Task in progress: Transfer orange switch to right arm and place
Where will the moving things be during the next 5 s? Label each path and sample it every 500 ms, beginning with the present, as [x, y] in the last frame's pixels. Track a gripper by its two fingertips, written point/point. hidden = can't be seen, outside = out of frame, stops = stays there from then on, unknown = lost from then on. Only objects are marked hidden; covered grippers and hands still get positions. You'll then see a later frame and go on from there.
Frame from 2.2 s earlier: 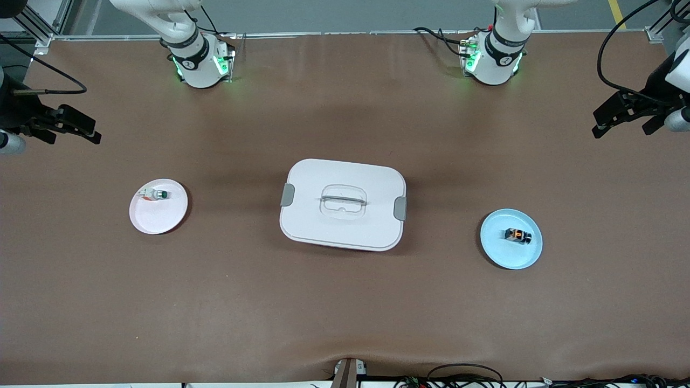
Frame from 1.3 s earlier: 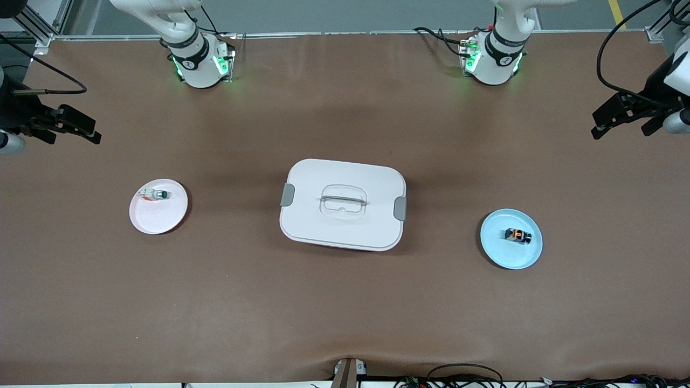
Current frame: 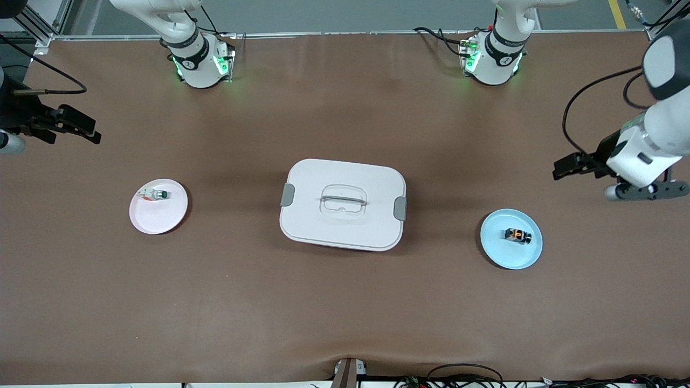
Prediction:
robot's left gripper: [556, 176]/[594, 174] [534, 205]/[567, 204] [523, 220]/[555, 221] [516, 232]/[548, 236] [510, 233]/[540, 239] [506, 234]/[535, 240] [504, 235]/[532, 240] [503, 234]/[532, 239] [506, 235]/[527, 239] stops

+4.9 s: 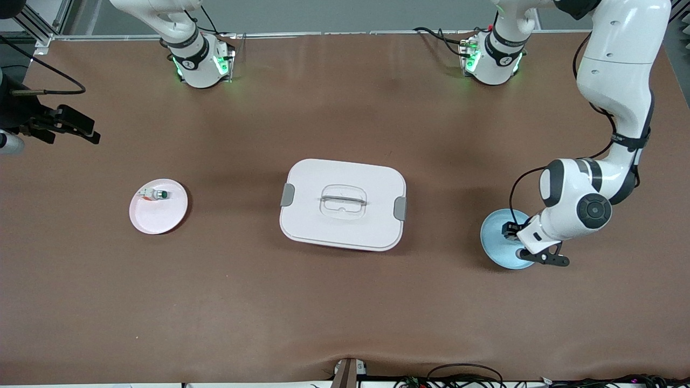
orange and black switch: [516, 232] [522, 222] [517, 212] [506, 195] [488, 178] [457, 162] [418, 144] [389, 133] [358, 127] [334, 137] [316, 142]
robot's left gripper: [507, 234]/[528, 238] [514, 225]/[536, 229] [509, 215]/[532, 219] [498, 197]/[522, 201] [484, 180]/[509, 184] [450, 167]/[476, 167] [413, 149]/[439, 144] [385, 139]/[411, 132] [354, 131]/[379, 122] [328, 143]/[347, 127] [312, 149]/[323, 127]
robot's right gripper: [56, 140]/[97, 140] [55, 140]/[97, 140] [55, 140]/[97, 140] [56, 141]/[97, 141] [67, 152]/[107, 152] [74, 164]/[113, 165] [90, 175]/[126, 177] [93, 177]/[128, 179] [125, 176]/[152, 177] [161, 166]/[179, 164] [216, 171]/[233, 165]

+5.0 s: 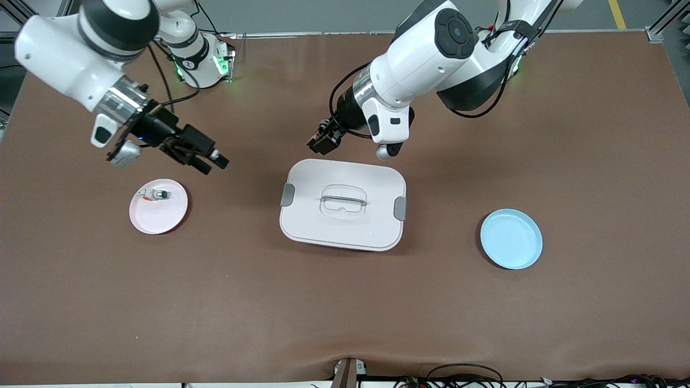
orange and black switch: [317, 141] [301, 146] stops
robot's left gripper: [313, 148]/[326, 127] [299, 159]/[306, 135] [293, 162]/[300, 137] stops
robot's right gripper: [211, 171]/[228, 166] [248, 157]/[269, 146] [263, 144]/[288, 128] [262, 152]/[291, 137] [268, 159]/[295, 147] [276, 160]/[302, 147] [287, 155]/[314, 140] [287, 157]/[315, 141] [291, 162]/[312, 150] [298, 160]/[310, 152] [298, 160]/[310, 153]

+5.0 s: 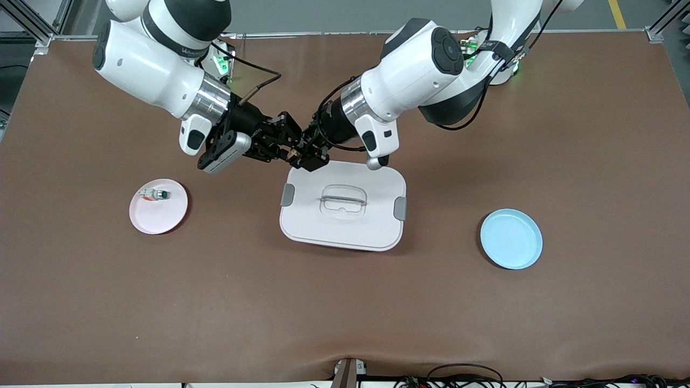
orange and black switch: [296, 148] [296, 148] [280, 156] [245, 174] [219, 186] hidden hidden hidden hidden hidden hidden
robot's left gripper: [293, 164]/[300, 139] [295, 167]/[304, 134] [295, 168]/[304, 135] [297, 170]/[306, 137] [324, 165]/[339, 135] [360, 154]/[382, 126] [424, 152]/[449, 127] [485, 149]/[513, 131] [524, 151]/[557, 141] [552, 148]/[592, 143] [559, 144]/[600, 143]
robot's right gripper: [298, 160]/[310, 153] [298, 160]/[310, 153] [283, 170]/[296, 159] [239, 184]/[251, 171] [197, 200]/[206, 186] [170, 202]/[176, 188] [155, 206]/[160, 193] [147, 213]/[151, 201] [147, 219]/[150, 207] [153, 218]/[156, 206] [157, 220]/[159, 208]

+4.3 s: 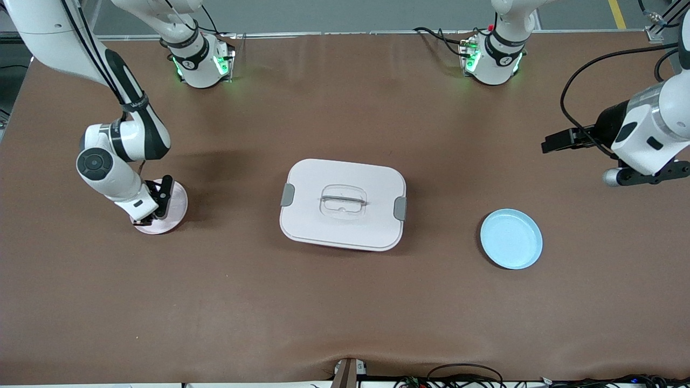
robot's left gripper: [543, 149]/[582, 143] [560, 153]/[601, 151] [571, 140]/[613, 138] [581, 141]/[623, 139] [586, 145]/[628, 143] [582, 145]/[624, 144] [581, 144]/[623, 143] [582, 144]/[623, 143] [582, 144]/[623, 143] [585, 144]/[626, 143] [595, 128]/[638, 127]
robot's right gripper: [152, 218]/[154, 206] [155, 219]/[158, 207] [157, 220]/[160, 208] [160, 221]/[162, 209] [157, 226]/[162, 203] [154, 222]/[163, 196] [145, 214]/[165, 192] [141, 199]/[171, 185] [128, 173]/[162, 164] [113, 158]/[150, 156] [80, 143]/[120, 144]

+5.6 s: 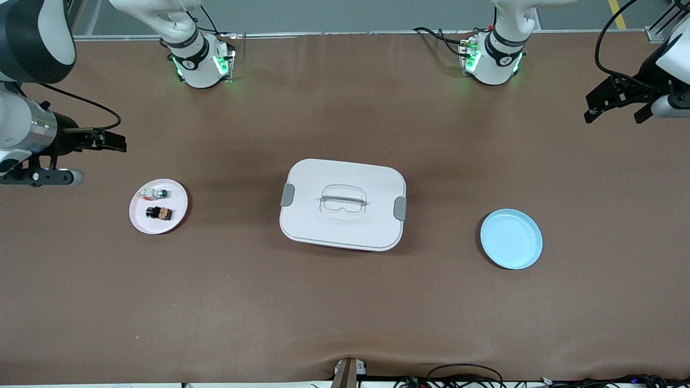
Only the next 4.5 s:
robot's right gripper: [83, 147]/[124, 147] [81, 147]/[120, 148] [75, 143]/[113, 144] [76, 147]/[115, 147] [71, 155]/[110, 151] [64, 155]/[106, 150] [60, 152]/[103, 148] [57, 149]/[99, 147] [61, 143]/[103, 142] [63, 140]/[105, 140]

